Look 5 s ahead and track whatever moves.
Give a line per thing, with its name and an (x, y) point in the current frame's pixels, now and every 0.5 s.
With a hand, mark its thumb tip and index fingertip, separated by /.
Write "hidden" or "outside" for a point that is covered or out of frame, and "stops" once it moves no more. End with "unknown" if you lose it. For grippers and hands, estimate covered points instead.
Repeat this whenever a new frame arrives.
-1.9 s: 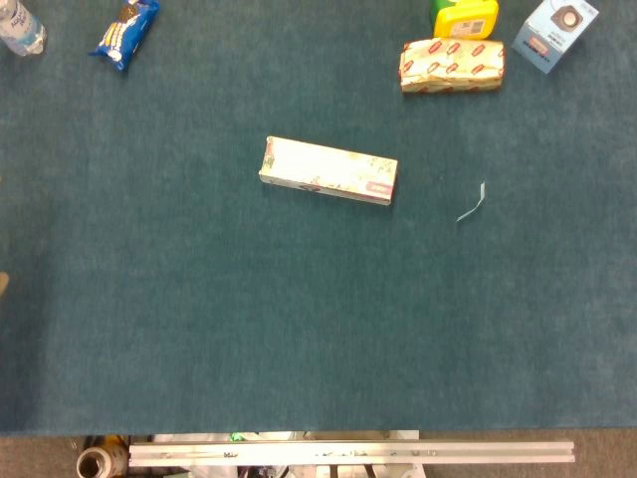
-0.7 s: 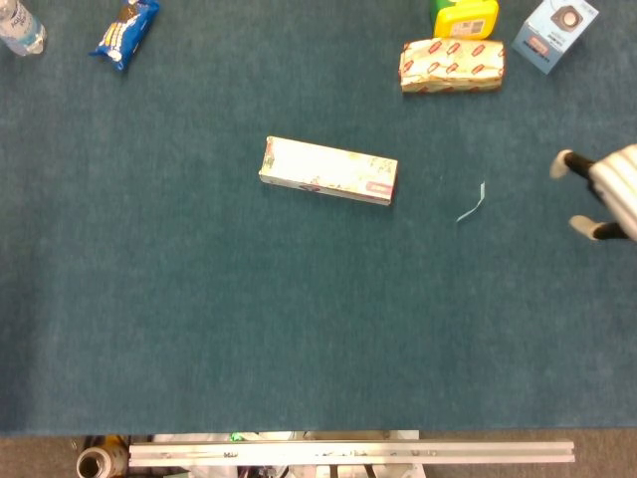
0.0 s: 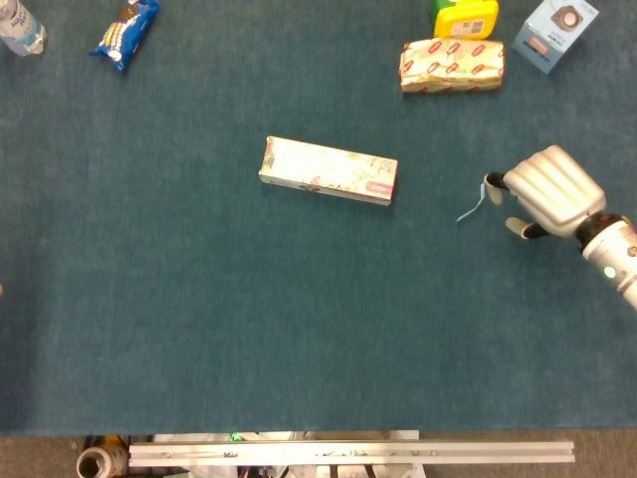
light blue paper strip: (476, 204) (476, 204) (476, 204) (463, 199) (432, 182) (379, 183) (348, 183) (335, 172) stops
right robot hand: (509, 222)/(498, 202) (487, 220)/(478, 204) (472, 215)/(466, 207) (460, 206)/(456, 200) (430, 189)/(428, 183) (373, 191)/(373, 185) (342, 189)/(342, 184) (329, 181)/(330, 175) (327, 182)/(328, 176) (330, 187)/(328, 173) (340, 181)/(334, 158)

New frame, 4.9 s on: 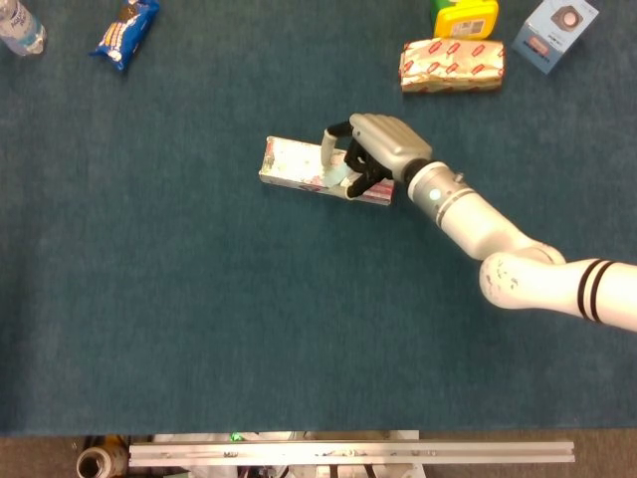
left robot hand: outside outside outside (94, 192)/(125, 115) (183, 180)/(230, 129) (255, 185)/(307, 144) (285, 191)/(335, 154) (301, 195)/(349, 163) (301, 196)/(347, 164) (306, 196)/(350, 166) (309, 197)/(352, 167)
right robot hand: (331, 188)/(326, 165) (372, 154)/(365, 127) (439, 123)/(428, 94) (578, 108)/(566, 86) (587, 102)/(575, 81) (593, 100)/(581, 80) (600, 99)/(589, 79) (608, 99)/(597, 78) (617, 98)/(607, 78) (623, 98)/(613, 76) (627, 97)/(617, 74)

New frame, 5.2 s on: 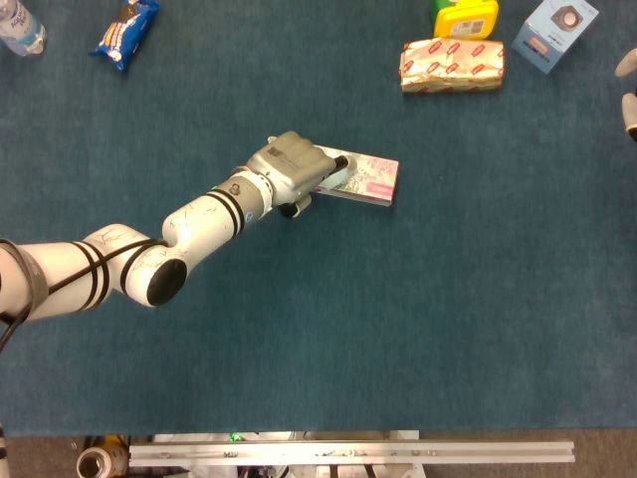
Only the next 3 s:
left robot hand: (309, 197)/(352, 167) (310, 201)/(354, 169) (304, 195)/(349, 162) (303, 197)/(349, 165) (278, 180)/(328, 137) (187, 163)/(220, 99) (65, 183)/(68, 105)

